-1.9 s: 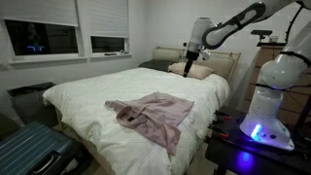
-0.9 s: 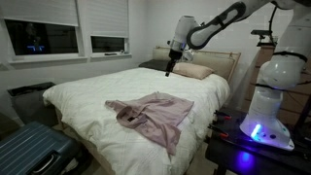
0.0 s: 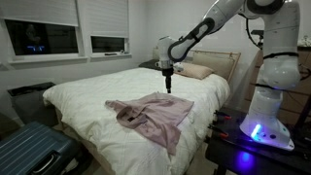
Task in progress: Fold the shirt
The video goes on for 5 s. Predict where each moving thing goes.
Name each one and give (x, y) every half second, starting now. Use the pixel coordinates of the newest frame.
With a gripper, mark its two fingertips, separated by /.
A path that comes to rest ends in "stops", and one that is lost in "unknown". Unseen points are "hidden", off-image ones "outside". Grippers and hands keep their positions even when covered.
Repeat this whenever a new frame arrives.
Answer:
mauve shirt: (154, 117) (154, 117) (154, 117) (154, 117) (154, 117) (154, 117) (154, 117) (154, 117) (154, 116) (152, 115) (148, 111)
gripper: (169, 88)/(169, 93) (175, 96)/(178, 101) (178, 107)/(182, 113) (175, 119)/(179, 125) (172, 125)/(175, 133) (171, 127)/(174, 135) (171, 125)/(173, 133) (172, 128)/(173, 132) (172, 130)/(172, 130) (165, 120)/(165, 120) (152, 99)/(152, 99)

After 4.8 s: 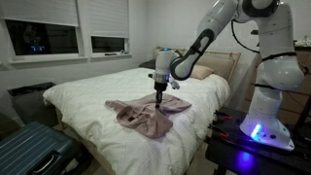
mauve shirt: (149, 113) (146, 109) (142, 104) (139, 103) (141, 109) stops
gripper: (157, 107)/(157, 107) (145, 88)/(145, 88) (136, 78)/(136, 78) (130, 77)/(130, 77) (132, 78)/(129, 80) (147, 74)/(141, 79) (159, 71)/(155, 77) (164, 78)/(163, 84) (169, 87)/(169, 92) (176, 91)/(179, 95) (176, 94)/(179, 98)

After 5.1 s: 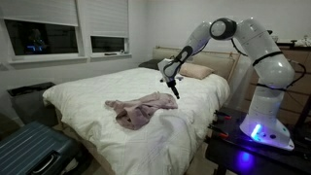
gripper: (176, 95)/(178, 99) (174, 100)/(178, 104) (174, 103)/(177, 107) (172, 106)/(175, 110) (171, 107)/(173, 110) (171, 107)/(171, 107) (170, 96)/(170, 96) (164, 87)/(164, 87) (158, 83)/(158, 83) (155, 77)/(155, 77) (155, 72)/(155, 72)

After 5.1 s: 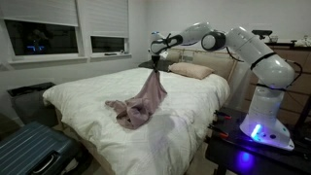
gripper: (156, 72)/(156, 73) (155, 72)/(155, 74) (152, 72)/(152, 76) (153, 80)/(153, 85) (159, 85)/(156, 89) (163, 88)/(158, 89) (164, 90)/(157, 90) (166, 93)/(159, 93) (166, 98)/(159, 97) (167, 100)/(159, 99) (165, 101)/(160, 100)

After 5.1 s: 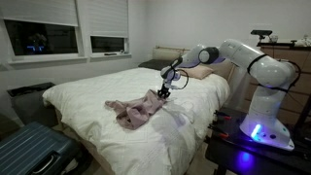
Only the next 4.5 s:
gripper: (164, 101)/(160, 101) (160, 99)/(159, 99) (153, 87)/(153, 87) (153, 86)/(153, 86) (151, 89)/(151, 90) (145, 93)/(145, 94) (148, 100)/(149, 103) (148, 92)/(149, 99) (147, 81)/(146, 88) (149, 77)/(147, 84)

